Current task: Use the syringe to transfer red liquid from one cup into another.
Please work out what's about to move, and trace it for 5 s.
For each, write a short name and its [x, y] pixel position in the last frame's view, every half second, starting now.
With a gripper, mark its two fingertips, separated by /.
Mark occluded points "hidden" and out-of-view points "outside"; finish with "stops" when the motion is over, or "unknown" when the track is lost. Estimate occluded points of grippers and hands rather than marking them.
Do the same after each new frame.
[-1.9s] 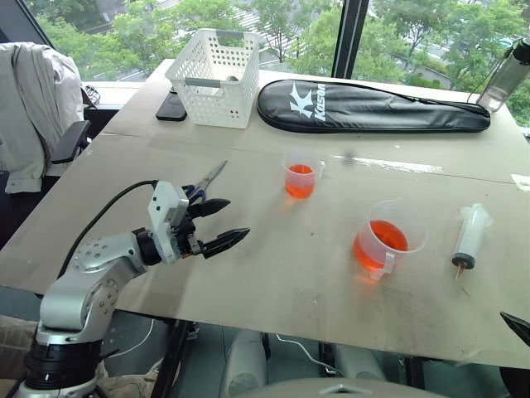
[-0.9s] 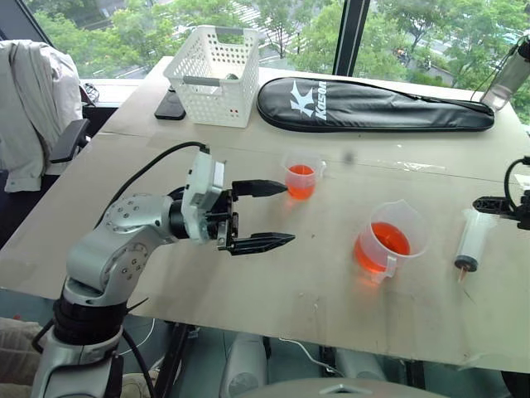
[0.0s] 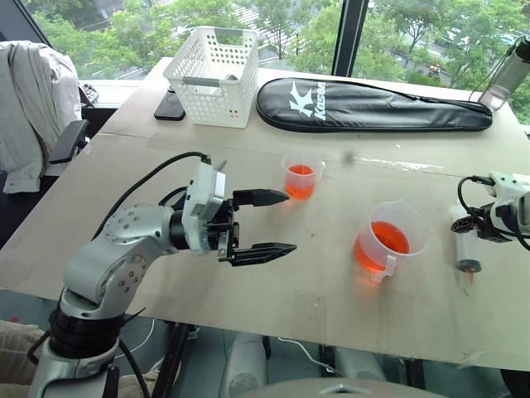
clear plastic syringe: [466, 239] [475, 177] [421, 111] [432, 150] [433, 180] [419, 190] [422, 189] [419, 197] [415, 204] [415, 205] [413, 193]
left gripper: [290, 197]/[297, 247] [300, 148]/[317, 186] [331, 57]/[355, 97] [366, 64]/[379, 114] [403, 72]/[406, 130] [436, 90]/[435, 143] [451, 126]/[445, 143] [448, 149]/[441, 155] [441, 158]/[434, 165] [440, 156]/[433, 163] [441, 134]/[435, 147]
right gripper: [450, 229]/[470, 217] [456, 172]/[480, 164] [396, 116]/[432, 100] [410, 151]/[446, 140] [413, 179]/[448, 171] [398, 191]/[432, 184] [402, 188]/[435, 183] [399, 196]/[431, 192] [395, 204]/[427, 199] [395, 208]/[425, 203] [392, 202]/[421, 198]

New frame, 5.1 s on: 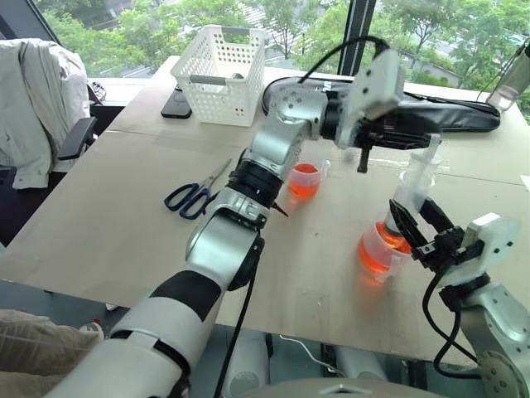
clear plastic syringe: [412, 190] [417, 172] [409, 178] [403, 183] [388, 142] [351, 106] [295, 101] [298, 112] [303, 119] [305, 122] [306, 125]
left gripper: [441, 129]/[435, 143] [382, 145]/[384, 167] [418, 165]/[422, 192] [413, 173]/[418, 192] [393, 129]/[404, 139] [353, 94]/[365, 95] [298, 96]/[310, 99] [303, 107]/[311, 117] [308, 112]/[316, 123] [310, 115]/[318, 126] [311, 117]/[319, 128]
right gripper: [390, 200]/[420, 197] [393, 180]/[426, 175] [387, 190]/[418, 179] [385, 197]/[414, 183] [412, 195]/[458, 168] [423, 170]/[469, 141] [378, 161]/[416, 125] [315, 109]/[349, 75] [296, 94]/[318, 73] [296, 93]/[310, 78] [297, 89]/[303, 82]

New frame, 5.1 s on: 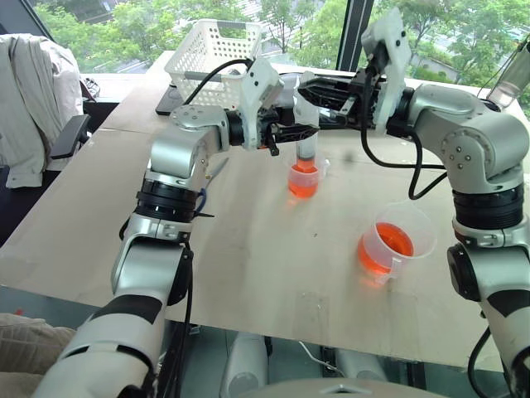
clear plastic syringe: [306, 126] [303, 132] [299, 135] [300, 119] [306, 87] [292, 85] [253, 90] [243, 166] [258, 192] [267, 195] [273, 197]
left gripper: [311, 117]/[320, 129] [308, 121]/[316, 132] [303, 123]/[311, 134] [302, 106]/[311, 117] [306, 68]/[319, 80] [287, 62]/[300, 69] [242, 58]/[254, 62] [242, 139]/[250, 147] [262, 175]/[267, 182] [239, 192]/[255, 205] [221, 206]/[245, 223]
right gripper: [297, 89]/[301, 83] [299, 105]/[304, 100] [300, 121]/[305, 117] [301, 115]/[311, 108] [314, 102]/[339, 83] [335, 111]/[360, 92] [349, 139]/[373, 120] [356, 252]/[374, 208] [366, 280]/[392, 232] [424, 288]/[456, 246] [471, 294]/[507, 257]

